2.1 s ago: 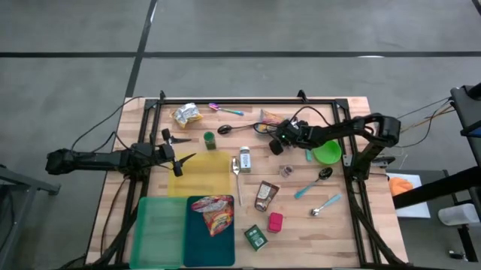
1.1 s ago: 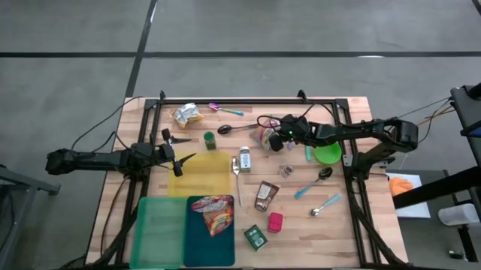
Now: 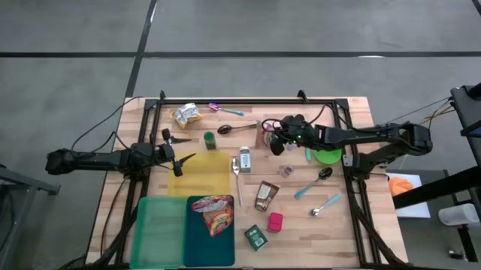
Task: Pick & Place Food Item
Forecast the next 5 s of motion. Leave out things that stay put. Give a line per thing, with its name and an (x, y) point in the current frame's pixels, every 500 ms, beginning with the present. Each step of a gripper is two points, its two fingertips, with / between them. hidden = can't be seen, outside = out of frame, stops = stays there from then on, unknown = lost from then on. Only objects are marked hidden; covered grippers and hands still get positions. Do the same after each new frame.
colorful snack bag: (268, 133) (262, 142) (255, 157) (253, 174) (250, 192) (230, 211) (218, 225) (214, 231) stops
robot's right gripper: (272, 130)/(272, 130) (265, 135)/(265, 135) (257, 150)/(258, 149) (258, 163)/(258, 162) (251, 181)/(251, 180) (232, 203)/(231, 203) (216, 216)/(216, 215) (214, 222)/(214, 221) (216, 222)/(216, 222) (216, 223)/(215, 218) (215, 225)/(214, 214)

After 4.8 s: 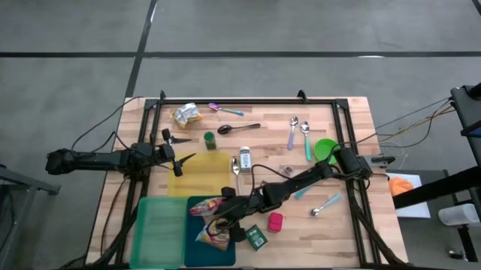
robot's right gripper: (216, 226)/(214, 215) (215, 225)/(213, 213) (218, 219)/(217, 207) (222, 213)/(221, 201) (214, 191)/(213, 178) (228, 166)/(227, 153) (262, 144)/(264, 132) (281, 139)/(284, 128) stops

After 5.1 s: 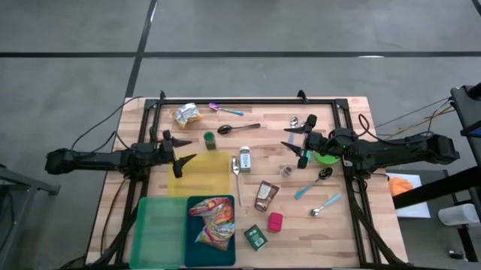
robot's left gripper: (192, 143)/(196, 155) (179, 128)/(188, 138) (184, 125)/(194, 135) (176, 120)/(188, 126) (186, 123)/(197, 130) (186, 125)/(196, 132) (179, 121)/(190, 128) (181, 122)/(191, 130) (182, 119)/(192, 126) (185, 121)/(188, 123) (186, 123)/(186, 123)

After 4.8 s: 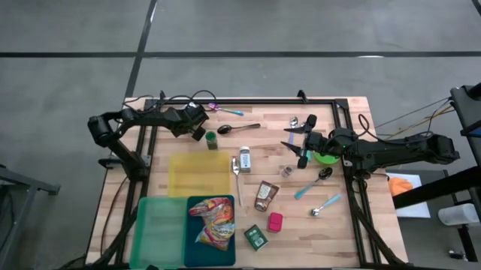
silver and yellow snack bag: (186, 115) hidden hidden (193, 113) (203, 126) (211, 150) (214, 177) (212, 207) (210, 236) (210, 250) (211, 251)
robot's left gripper: (186, 122)/(186, 122) (183, 122)/(183, 122) (181, 117)/(181, 117) (185, 117)/(185, 117) (197, 133)/(197, 133) (203, 156)/(203, 156) (204, 182)/(204, 182) (196, 226)/(196, 226) (194, 250)/(194, 251) (200, 255)/(199, 256) (200, 251)/(200, 252)

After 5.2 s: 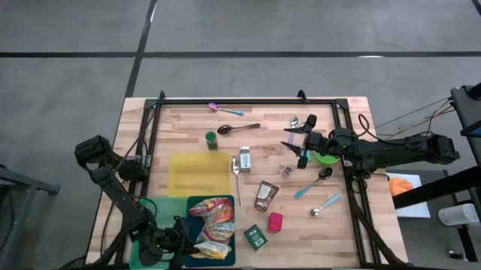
robot's left gripper: (200, 250)/(200, 253) (200, 247)/(200, 257) (200, 244)/(198, 255) (206, 215)/(206, 226) (217, 163)/(220, 174) (225, 145)/(228, 155) (224, 142)/(228, 152) (224, 141)/(228, 151) (224, 141)/(227, 151) (223, 142)/(227, 152) (213, 127)/(218, 136)

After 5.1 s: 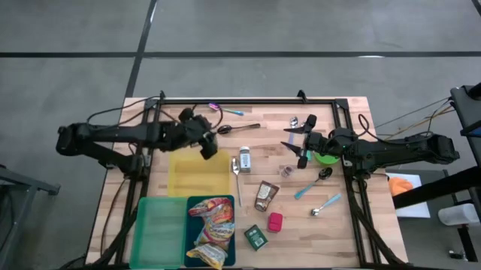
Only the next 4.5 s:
robot's left gripper: (212, 124)/(217, 132) (209, 123)/(214, 130) (205, 122)/(215, 134) (204, 126)/(214, 137) (206, 130)/(216, 142) (208, 131)/(217, 142) (211, 132)/(216, 139) stops

